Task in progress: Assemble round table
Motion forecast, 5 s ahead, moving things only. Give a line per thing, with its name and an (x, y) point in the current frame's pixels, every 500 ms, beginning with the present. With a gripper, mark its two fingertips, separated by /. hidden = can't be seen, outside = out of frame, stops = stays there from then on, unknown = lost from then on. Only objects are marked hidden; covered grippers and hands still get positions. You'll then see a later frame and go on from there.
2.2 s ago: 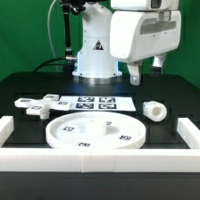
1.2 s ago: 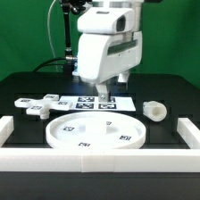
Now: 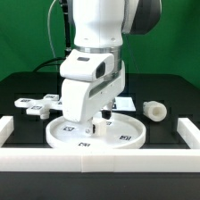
white round tabletop: (96, 132) (98, 130) (100, 131) (112, 134) (127, 136) (135, 137) stops
gripper: (91, 133)/(105, 120) (93, 130)/(102, 122) (93, 130)/(102, 122) (109, 134)/(116, 126) (125, 137)/(131, 128) (132, 137)/(138, 128) (129, 133)/(140, 121) (124, 104)/(141, 96) (125, 101)/(144, 95) (128, 101)/(156, 97) (138, 102)/(168, 100)

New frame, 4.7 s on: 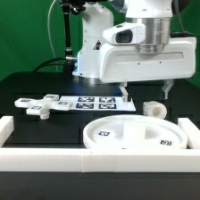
white cylindrical table leg: (154, 111) (154, 111) (154, 111) (154, 111) (154, 111) (154, 111) (154, 111) (154, 104) (153, 96) (152, 87) (150, 86)
gripper: (133, 101)/(163, 99) (138, 101)/(168, 100) (139, 100)/(169, 100) (139, 101)/(167, 102) (141, 106)/(169, 107) (142, 113)/(170, 114) (148, 114)/(165, 114) (145, 99)/(163, 98) (142, 92)/(161, 90) (141, 87)/(160, 82) (141, 89)/(161, 86)

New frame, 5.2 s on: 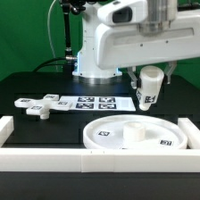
white cylindrical table leg: (150, 87) (144, 88) (140, 93) (138, 98) (137, 102) (137, 105) (136, 107) stops
gripper: (140, 87)/(161, 83) (134, 82)/(156, 81) (129, 86)/(150, 85) (128, 94)/(149, 92) (128, 94)/(149, 93) (127, 99)/(148, 98) (124, 101)/(150, 100) (119, 95)/(152, 93) (117, 92)/(151, 91) (122, 96)/(155, 92) (121, 97)/(153, 92)

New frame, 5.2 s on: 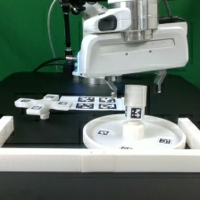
gripper: (120, 98)/(152, 93) (122, 99)/(146, 95) (124, 98)/(144, 96) (125, 98)/(146, 98) (129, 97)/(144, 99) (133, 96)/(142, 100) (133, 95)/(153, 100) (127, 97)/(157, 98) (123, 99)/(157, 96) (124, 101)/(154, 95) (134, 103)/(154, 95)

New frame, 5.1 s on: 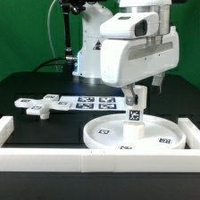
gripper: (134, 103)/(153, 95) (140, 107)/(141, 97) (146, 107)/(135, 97) (146, 107)/(129, 98) (142, 106)/(132, 99) (135, 106)/(133, 100) (131, 105)/(143, 101) (130, 105)/(147, 102) (125, 105)/(146, 104) (126, 103)/(146, 105) (130, 102)/(145, 106)

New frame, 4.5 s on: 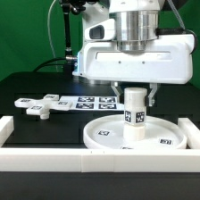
gripper: (126, 103)/(146, 105) (130, 102)/(145, 106) (131, 101)/(142, 106) (125, 102)/(151, 106) (123, 104)/(156, 104) (124, 106)/(158, 103) (127, 107)/(154, 101) (130, 108)/(148, 100) (143, 110)/(145, 101) (145, 111)/(136, 101) (151, 111)/(130, 102)

